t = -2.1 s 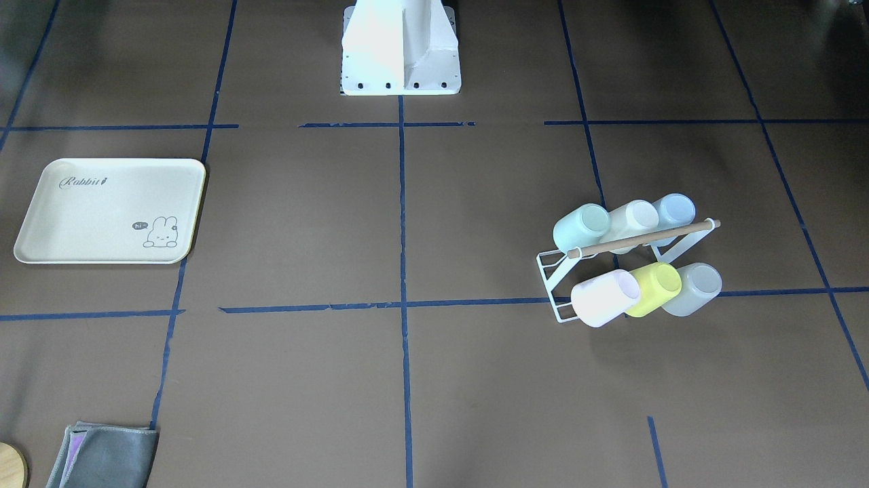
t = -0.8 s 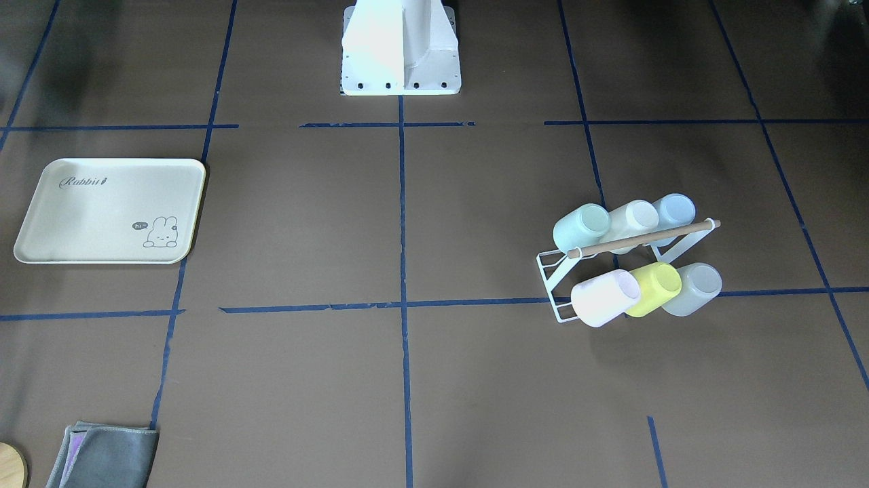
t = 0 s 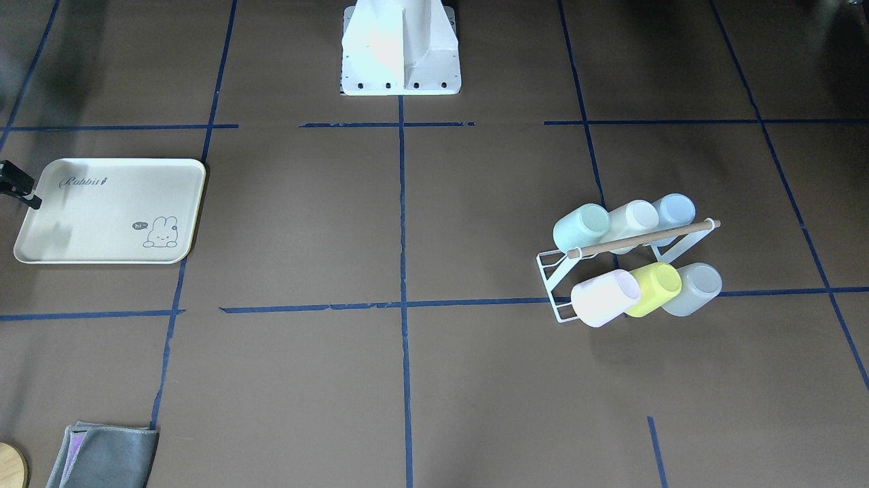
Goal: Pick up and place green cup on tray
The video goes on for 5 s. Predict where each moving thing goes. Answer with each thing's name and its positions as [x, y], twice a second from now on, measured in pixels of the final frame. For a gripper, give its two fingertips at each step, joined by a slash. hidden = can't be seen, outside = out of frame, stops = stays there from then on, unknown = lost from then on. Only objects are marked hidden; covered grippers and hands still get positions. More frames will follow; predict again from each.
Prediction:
white rabbit tray: [111, 210] [113, 207] [115, 204] [117, 201] [122, 201] [139, 209] [204, 247] [311, 238] [383, 227] [397, 217] [398, 218]
robot's right gripper: [39, 208]/outside [50, 207]/[16, 213] [48, 209]/[27, 212] [41, 210]/[38, 211] [46, 209]/[44, 209] [61, 216]/[58, 216] [125, 243]/[123, 243] [240, 246]/[238, 246] [310, 223]/[308, 223] [323, 215]/[319, 216] [322, 217]/[291, 222]

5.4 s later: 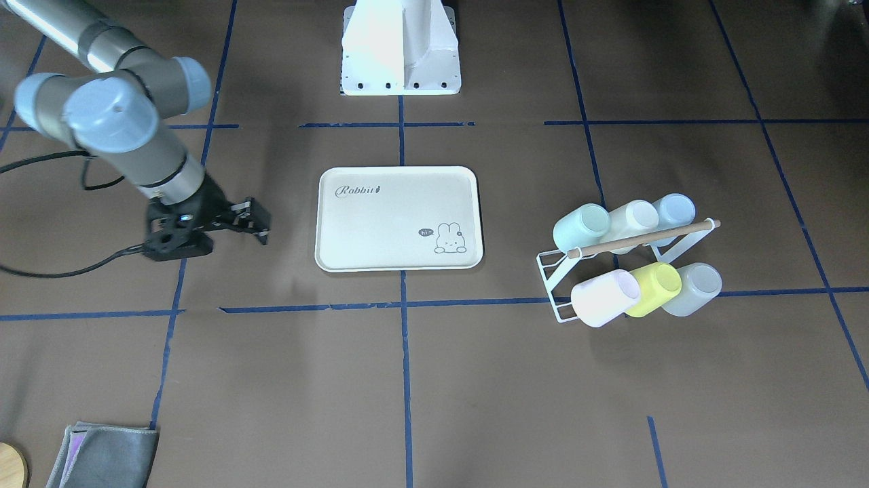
robot's left gripper: outside outside outside outside outside outside/[849, 214] [798, 260]/[728, 215] [647, 224]/[603, 184] [613, 218]/[599, 183] [598, 208]/[603, 177] [589, 203]/[602, 173]
robot's right gripper: [269, 241]/[219, 248] [102, 265]/[40, 280] outside outside outside outside outside outside outside outside outside

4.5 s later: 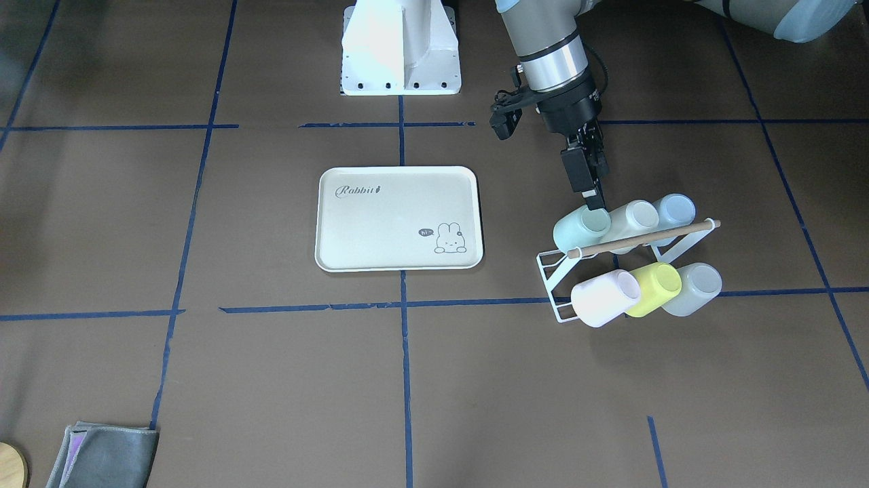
robot's left gripper: [598, 208]/[603, 177] [589, 204]/[602, 173] [587, 214]/[609, 181] [585, 221]/[609, 186] [583, 228]/[606, 193] [577, 240]/[600, 205] [574, 252]/[597, 219] [582, 258]/[605, 226] [582, 260]/[604, 228] [583, 260]/[603, 231] [583, 256]/[598, 234]

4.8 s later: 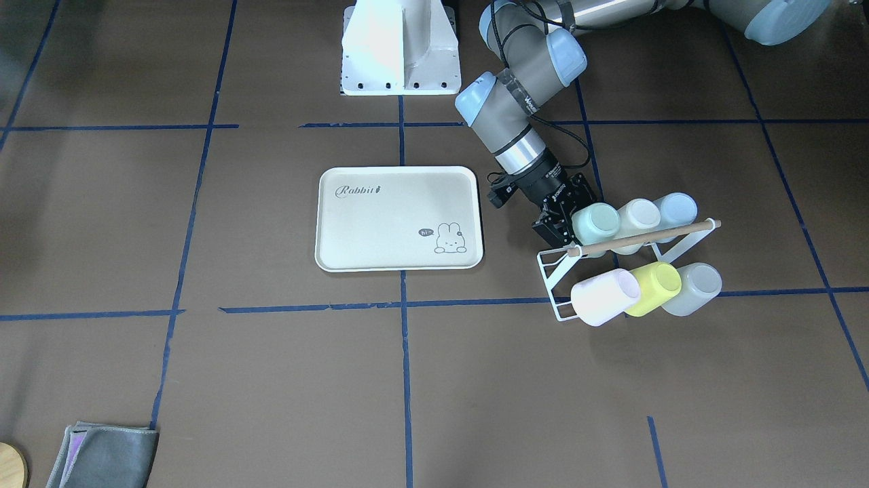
green cup: [593, 229] [591, 224] [597, 209] [607, 186] [617, 162] [572, 157] [512, 156] [474, 170] [441, 187] [427, 205] [428, 219]
robot's left gripper: [584, 258]/[600, 234] [583, 253]/[598, 231] [587, 244]/[603, 223] [596, 224]/[611, 203] [601, 193]/[609, 176] [556, 181]/[545, 169] [511, 180]/[479, 167] [463, 189]/[429, 173] [430, 217]/[399, 194] [426, 241]/[399, 217] [427, 244]/[402, 220]

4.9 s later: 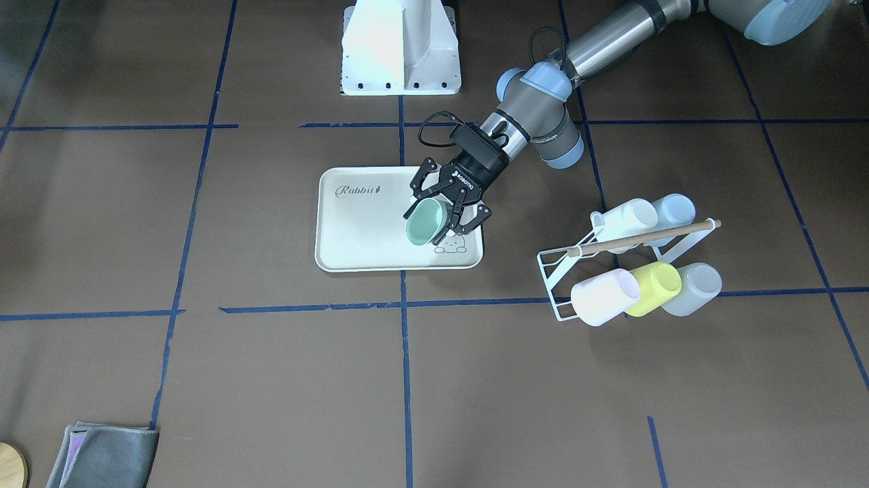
robot's left gripper: [428, 244]/[403, 221] [421, 239]/[396, 214] [418, 237]/[391, 211] [419, 237]/[391, 210] [422, 237]/[392, 208] [423, 238]/[392, 208] [419, 234]/[389, 205] [419, 231]/[385, 198] [419, 226]/[383, 189] [441, 224]/[399, 185] [478, 209]/[429, 177]

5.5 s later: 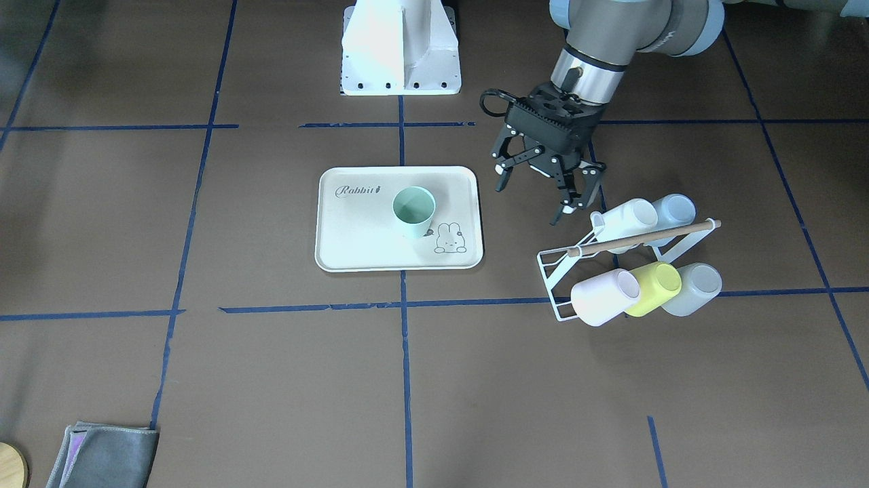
robot's left gripper: [548, 223]/[499, 192] [672, 255]/[616, 220] [861, 263]/[780, 226] outside outside outside outside outside outside outside outside

